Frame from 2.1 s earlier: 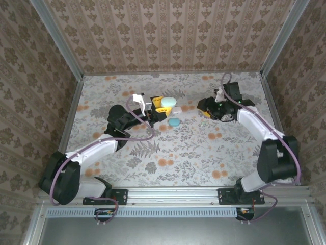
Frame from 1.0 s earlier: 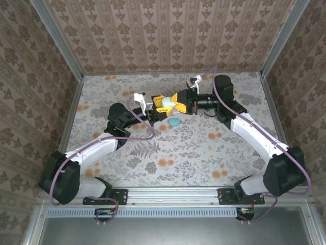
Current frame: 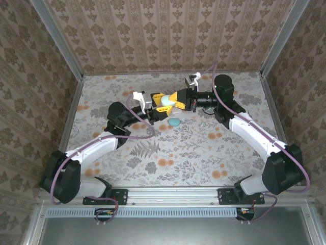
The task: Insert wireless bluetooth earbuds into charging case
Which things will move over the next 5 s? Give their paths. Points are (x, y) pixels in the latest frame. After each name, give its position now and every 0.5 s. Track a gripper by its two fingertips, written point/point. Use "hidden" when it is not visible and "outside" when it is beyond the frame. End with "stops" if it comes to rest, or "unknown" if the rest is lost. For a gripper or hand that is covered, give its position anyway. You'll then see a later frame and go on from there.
robot's right gripper: (170, 99)/(170, 101) (170, 98)/(170, 100) (170, 98)/(170, 100) (171, 98)/(171, 102) (177, 103)/(181, 104) (174, 105)/(179, 106) (174, 102)/(180, 103) (175, 93)/(181, 95) (182, 91)/(187, 93) (208, 104)/(214, 108) (201, 121)/(207, 124)

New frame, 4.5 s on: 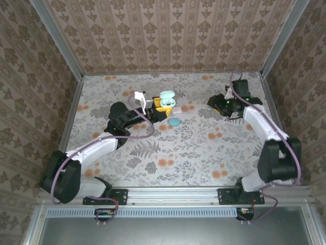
mint green charging case: (168, 99) (167, 99) (166, 99) (166, 99) (166, 99) (166, 99) (165, 99) (165, 99) (164, 98) (160, 95) (159, 95)
mint green earbud: (203, 124) (203, 124) (203, 124) (203, 124) (203, 124) (203, 124) (203, 124) (203, 124) (198, 121) (181, 109) (179, 103)
robot's left gripper: (169, 101)/(171, 106) (168, 100)/(170, 105) (167, 100)/(170, 106) (167, 100)/(169, 106) (167, 100)/(169, 106) (167, 100)/(169, 106) (166, 100)/(169, 106) (166, 100)/(169, 106) (166, 100)/(168, 105) (160, 96)/(163, 101) (159, 96)/(162, 101)
robot's right gripper: (208, 103)/(214, 107) (201, 121)/(208, 124) (198, 121)/(203, 123) (200, 121)/(205, 123) (200, 121)/(204, 122) (200, 121)/(204, 122) (200, 121)/(204, 121) (200, 121)/(203, 121) (195, 120)/(197, 121) (179, 104)/(180, 106) (179, 99)/(179, 101)

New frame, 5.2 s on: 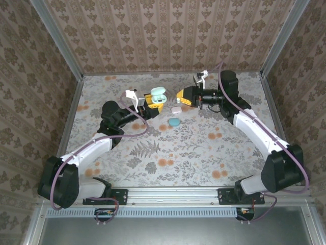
mint green earbud: (178, 101) (172, 100) (169, 100) (167, 102) (166, 102) stops
robot's left gripper: (160, 97)/(163, 102) (163, 100)/(165, 105) (165, 101)/(167, 107) (165, 102)/(167, 107) (165, 101)/(167, 107) (165, 102)/(167, 107) (165, 101)/(167, 106) (163, 99)/(166, 104) stops
robot's right gripper: (177, 95)/(177, 97) (171, 94)/(171, 95) (168, 95)/(169, 96) (167, 98)/(168, 98) (166, 97)/(168, 98) (166, 97)/(169, 97) (168, 96)/(172, 97) (205, 91)/(210, 95) (210, 104)/(215, 109) (208, 105)/(213, 108) (207, 107)/(211, 109)

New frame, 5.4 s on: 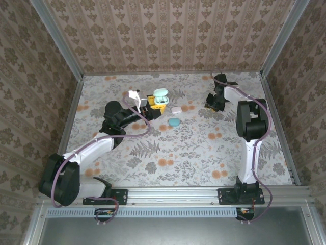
mint green charging case: (161, 96) (161, 96) (160, 96) (155, 97) (147, 96) (141, 96) (141, 97) (140, 97) (139, 97) stops
mint green earbud: (164, 101) (164, 100) (163, 100) (159, 100) (151, 100) (145, 100) (144, 100) (144, 101) (143, 100) stops
robot's left gripper: (162, 98)/(165, 104) (162, 98)/(165, 104) (161, 98)/(163, 104) (159, 99)/(162, 104) (145, 97)/(149, 102) (142, 98)/(146, 103) (142, 99)/(146, 103) (142, 99)/(145, 104) (140, 99)/(144, 103) stops
robot's right gripper: (207, 107)/(210, 109) (201, 116)/(205, 116) (196, 138)/(201, 138) (188, 143)/(193, 143) (169, 160)/(176, 159) (165, 168)/(172, 166) (167, 170)/(171, 169) (172, 165)/(176, 163) (167, 169)/(172, 166) (171, 169)/(174, 167) (180, 155)/(182, 153)

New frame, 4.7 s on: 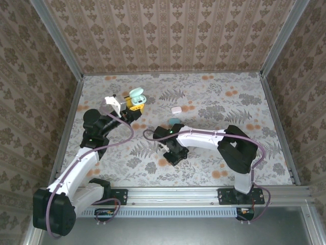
robot's right gripper: (174, 162)/(176, 160) (182, 153)/(183, 150) (181, 151)/(184, 145) (175, 150)/(183, 151) (174, 149)/(181, 155) (175, 148)/(182, 153) (177, 146)/(184, 152) (176, 143)/(183, 148) (178, 145)/(186, 150) (176, 145)/(183, 149) (173, 143)/(179, 146)

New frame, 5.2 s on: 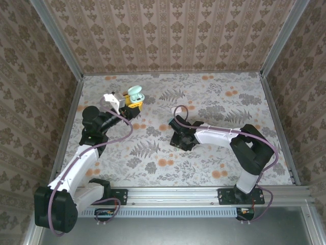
mint green charging case: (136, 94) (136, 94) (135, 94) (135, 94) (135, 94) (136, 94) (138, 95) (140, 96) (143, 97) (145, 97) (149, 100)
mint green earbud: (140, 97) (140, 98) (140, 98) (140, 98) (140, 98) (140, 98) (142, 99) (144, 99) (147, 100) (149, 101) (152, 104)
mint green earbud: hidden hidden hidden hidden hidden hidden (173, 118) (171, 116) (168, 112) (165, 108) (155, 105)
robot's left gripper: (137, 96)/(141, 100) (137, 96)/(141, 100) (136, 96)/(141, 101) (136, 96)/(141, 101) (136, 96)/(141, 101) (136, 96)/(141, 100) (138, 97)/(142, 101) (142, 98)/(146, 102) (145, 99)/(149, 104) (146, 99)/(150, 104) (151, 101)/(154, 107)
robot's right gripper: (173, 143)/(179, 146) (174, 146)/(180, 146) (177, 149)/(181, 148) (177, 150)/(181, 148) (177, 147)/(179, 147) (174, 123)/(177, 123) (173, 114)/(175, 114) (170, 110)/(172, 110) (167, 106)/(169, 107) (163, 102)/(165, 102) (153, 98)/(154, 99)

